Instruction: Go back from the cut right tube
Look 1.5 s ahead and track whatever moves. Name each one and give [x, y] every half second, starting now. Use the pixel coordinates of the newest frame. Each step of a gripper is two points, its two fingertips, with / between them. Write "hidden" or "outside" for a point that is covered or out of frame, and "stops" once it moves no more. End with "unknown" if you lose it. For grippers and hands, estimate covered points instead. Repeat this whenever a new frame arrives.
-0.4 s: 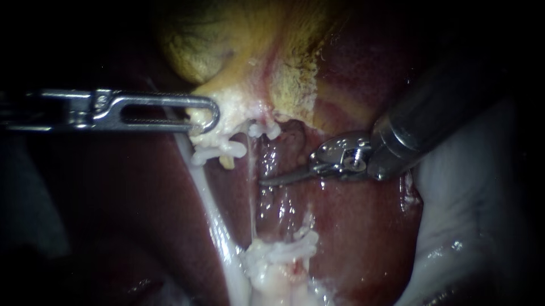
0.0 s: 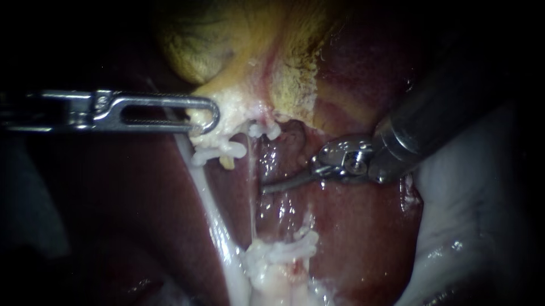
right gripper: [261, 189]/[262, 193] [272, 181]/[279, 213] [306, 154]/[314, 196] [327, 136]/[333, 180]

